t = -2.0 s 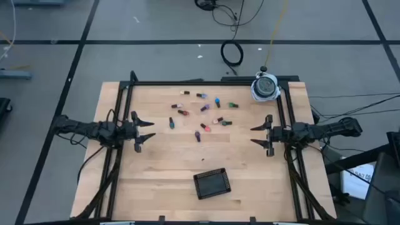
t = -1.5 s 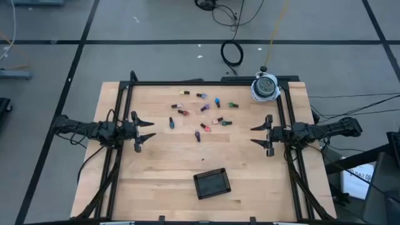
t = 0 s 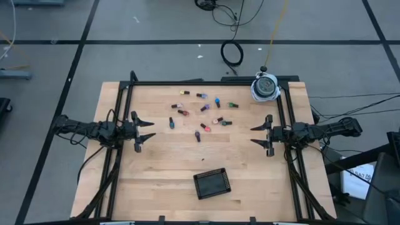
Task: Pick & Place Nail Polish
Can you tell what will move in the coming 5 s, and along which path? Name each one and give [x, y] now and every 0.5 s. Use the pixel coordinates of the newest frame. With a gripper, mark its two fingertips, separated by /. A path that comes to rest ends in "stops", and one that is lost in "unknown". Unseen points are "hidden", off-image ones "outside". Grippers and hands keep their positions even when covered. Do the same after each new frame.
robot's right gripper: [250, 139]/[250, 130] [250, 139]/[250, 130] [250, 139]/[250, 130] [250, 138]/[250, 129] [256, 132]/[255, 123] [256, 112]/[261, 106] [254, 112]/[259, 106] [238, 115]/[243, 108] [232, 109]/[238, 101] [232, 110]/[236, 102] [233, 115]/[236, 108]

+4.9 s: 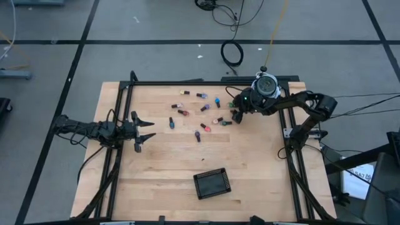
green nail polish bottle: [233, 105] [233, 105] [232, 105] [232, 104] [232, 104] [232, 104] [230, 104] [229, 103] [224, 103] [219, 114] [214, 133]
robot's right gripper: [232, 114]/[236, 107] [233, 115]/[236, 110] [233, 112]/[235, 110] [232, 112]/[235, 108] [231, 108]/[236, 103] [231, 108]/[234, 104] [231, 108]/[232, 107] [230, 107]/[231, 106] [225, 106]/[226, 104] [221, 114]/[221, 112] [215, 134]/[215, 132]

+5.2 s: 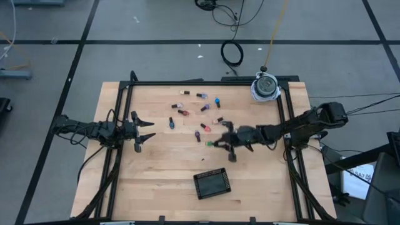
green nail polish bottle: [212, 144] [219, 178] [210, 178] [211, 179] [212, 180] [213, 181] [213, 181] [214, 182] [217, 184] stops
robot's right gripper: [214, 148]/[214, 146] [221, 179]/[221, 177] [213, 179]/[212, 176] [213, 181]/[212, 179] [215, 182]/[214, 179] [216, 182]/[216, 180] [216, 182]/[216, 180] [216, 182]/[216, 180] [216, 183]/[214, 177] [215, 180]/[213, 174] [219, 137]/[220, 129]

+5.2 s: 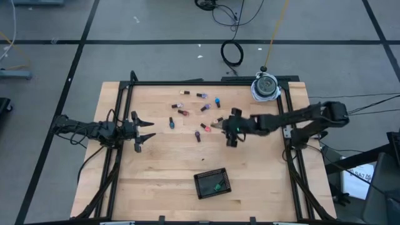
teal nail polish bottle: hidden hidden hidden [224, 125] [223, 133] [221, 142] [219, 152] [214, 165] [209, 179] hidden hidden
robot's right gripper: [221, 131]/[223, 123] [227, 126]/[229, 120] [227, 126]/[228, 120] [227, 130]/[228, 125] [227, 132]/[228, 129] [221, 136]/[221, 132] [217, 154]/[216, 150] [214, 167]/[212, 163] [209, 180]/[207, 176] stops

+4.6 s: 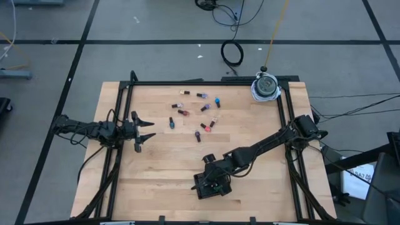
robot's right gripper: [209, 183]/[207, 179] [209, 180]/[208, 176] [210, 180]/[209, 176] [210, 182]/[208, 175] [210, 181]/[208, 175] [210, 160]/[209, 153] [213, 119]/[216, 112] [215, 107]/[219, 101] [215, 105]/[220, 100] [216, 108]/[221, 103] [218, 106]/[219, 105]

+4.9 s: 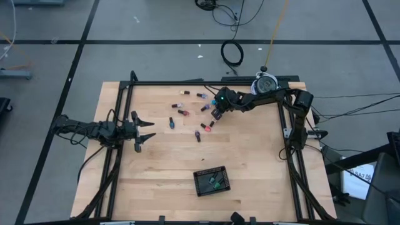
bright blue nail polish bottle: [216, 104] [218, 100] [236, 102] [237, 105] [239, 108] [244, 118] [251, 133] [258, 148] [262, 151] [264, 150] [247, 139]
robot's right gripper: [218, 106]/[220, 105] [220, 102]/[221, 101] [237, 104]/[238, 102] [242, 106]/[243, 105] [241, 110]/[242, 108] [236, 113]/[237, 112] [231, 122]/[231, 120] [252, 152]/[250, 150] [265, 153]/[263, 151] [264, 154]/[262, 152] [239, 146]/[238, 143]

